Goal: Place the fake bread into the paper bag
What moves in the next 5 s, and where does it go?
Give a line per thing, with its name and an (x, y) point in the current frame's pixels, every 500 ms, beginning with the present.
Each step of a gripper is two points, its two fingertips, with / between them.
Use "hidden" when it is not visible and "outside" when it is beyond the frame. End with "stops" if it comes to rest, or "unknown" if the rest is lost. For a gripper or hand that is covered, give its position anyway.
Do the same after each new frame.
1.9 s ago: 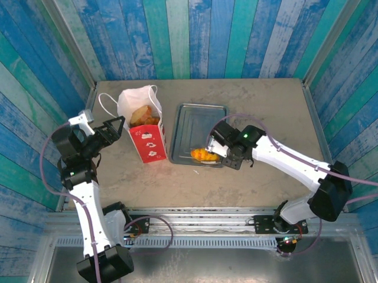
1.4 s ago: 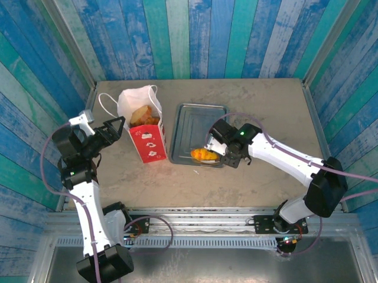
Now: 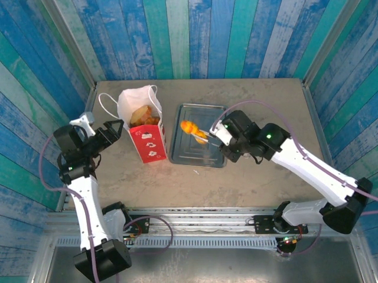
orange fake bread: (194, 131) (171, 106) (151, 100) (130, 94) (137, 103) (144, 108) (149, 109) (152, 110) stops
metal tongs: (217, 143) (204, 127) (181, 123) (158, 119) (161, 125) (161, 121) (160, 121) (173, 119) (195, 115) (209, 119) (209, 130)
robot's left gripper: (110, 130)/(122, 121) (118, 130)/(128, 123) (123, 128)/(129, 124) (125, 127)/(129, 125) (125, 127)/(129, 124) (125, 127)/(129, 124) (125, 127)/(130, 124) (119, 123)/(128, 118) (104, 119)/(120, 112) (97, 119)/(115, 111) (98, 122)/(116, 113)
robot's right gripper: (221, 149)/(226, 143) (207, 135)/(212, 128) (170, 129)/(175, 123) (159, 123)/(165, 117) (164, 128)/(169, 121) (163, 129)/(171, 119) (162, 128)/(170, 119) (163, 121)/(172, 112) (184, 118)/(195, 109) (213, 128)/(224, 124) (206, 136)/(215, 132)

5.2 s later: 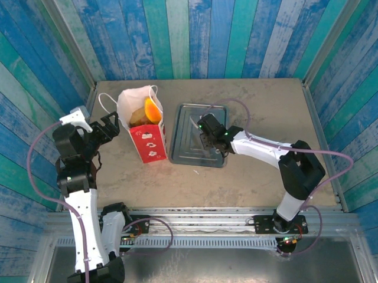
metal tongs: (208, 133) (210, 140) (210, 145) (210, 146) (211, 148) stops
robot's left gripper: (98, 122)/(116, 113) (98, 122)/(116, 113) (98, 122)/(116, 114) (98, 122)/(116, 114) (98, 122)/(115, 114) (97, 122)/(115, 114) (94, 122)/(113, 113) (75, 115)/(95, 103) (74, 132)/(90, 117) (92, 135)/(108, 123) (105, 141)/(122, 132)
robot's right gripper: (205, 138)/(215, 134) (209, 148)/(219, 144) (209, 153)/(221, 148) (208, 153)/(221, 148) (208, 155)/(223, 149) (207, 155)/(223, 149) (212, 137)/(233, 130) (253, 123)/(277, 122) (270, 131)/(295, 134) (267, 138)/(290, 140) (260, 128)/(281, 129)

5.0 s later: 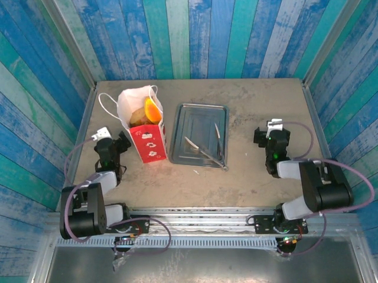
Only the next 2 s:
red and white paper bag: (143, 123) (145, 122) (148, 121) stops
brown fake bread: (141, 118) (141, 117) (144, 115) (146, 113) (146, 113)
robot's left gripper: (105, 141)/(122, 132) (110, 131)/(128, 126) (116, 125)/(135, 123) (117, 127)/(136, 125) unknown

